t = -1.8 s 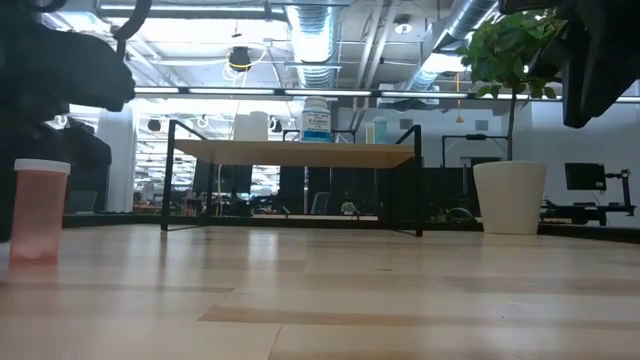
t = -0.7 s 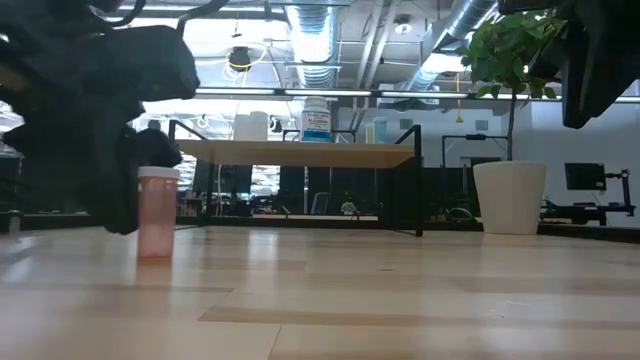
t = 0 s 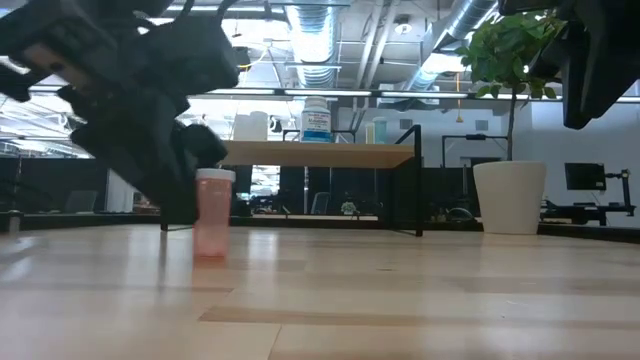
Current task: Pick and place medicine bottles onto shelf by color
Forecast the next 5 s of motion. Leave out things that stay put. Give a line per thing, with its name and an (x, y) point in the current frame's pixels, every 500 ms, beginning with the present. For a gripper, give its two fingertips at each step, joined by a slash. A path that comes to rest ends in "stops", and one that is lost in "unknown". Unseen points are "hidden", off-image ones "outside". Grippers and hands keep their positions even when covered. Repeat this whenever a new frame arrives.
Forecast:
orange pill bottle with white cap: (213, 213) (239, 214) (270, 213) (282, 214) (281, 215) (297, 215) (307, 216) stops
robot's left gripper: (189, 222)/(184, 221) (217, 240)/(213, 239) (272, 210)/(269, 209) (266, 217)/(262, 216) (256, 247)/(252, 247) (286, 238)/(283, 238) (298, 232)/(296, 232) (250, 248)/(246, 247) (146, 151)/(140, 149) (114, 121)/(108, 120) (114, 114)/(108, 112)
robot's right gripper: (590, 114)/(573, 126) (589, 113)/(573, 126) (589, 113)/(572, 125) (589, 113)/(572, 125) (590, 112)/(574, 125) (594, 111)/(576, 124) (593, 111)/(576, 124) (577, 103)/(561, 118) (403, 32)/(396, 57) (338, 21)/(338, 65) (326, 166)/(330, 180)

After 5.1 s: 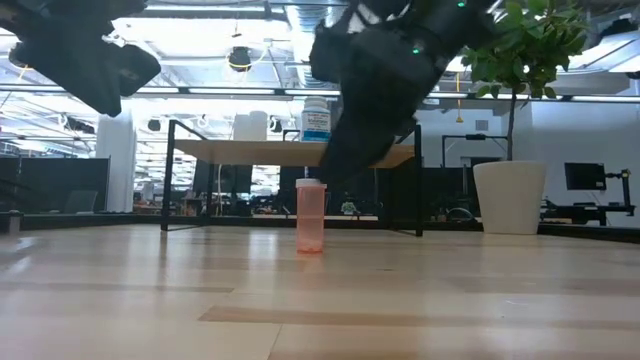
orange pill bottle with white cap: (311, 216) (311, 216) (311, 216) (308, 204) (351, 137) (386, 91) (384, 126) (377, 130) stops
robot's right gripper: (317, 175)/(323, 187) (303, 191)/(311, 198) (304, 193)/(310, 198) (305, 187)/(308, 190) (344, 81)/(347, 86) (386, 82)/(390, 83) (378, 110)/(383, 111) (372, 119)/(378, 120) (371, 120)/(380, 121) (375, 98)/(386, 101) (438, 44)/(442, 52)

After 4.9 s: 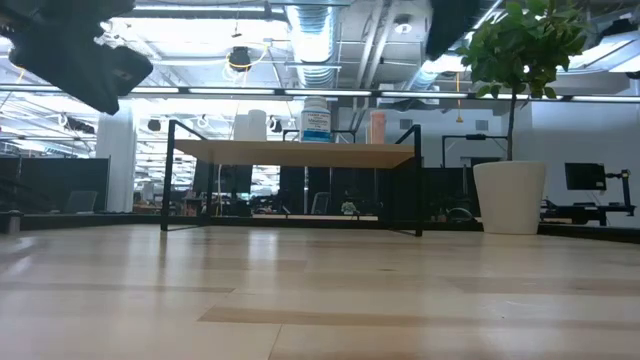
robot's left gripper: (112, 111)/(106, 109) (174, 88)/(171, 87) (189, 96)/(187, 94) (180, 111)/(178, 110) (168, 89)/(166, 88) stops
robot's right gripper: (420, 57)/(425, 63) outside/(490, 13) outside/(523, 5) (541, 10)/(526, 34) (553, 16)/(532, 41) (569, 27)/(550, 60) (592, 14)/(551, 46) (594, 52)/(551, 75) (574, 65)/(537, 84) (558, 71)/(524, 83) (534, 84)/(510, 92)

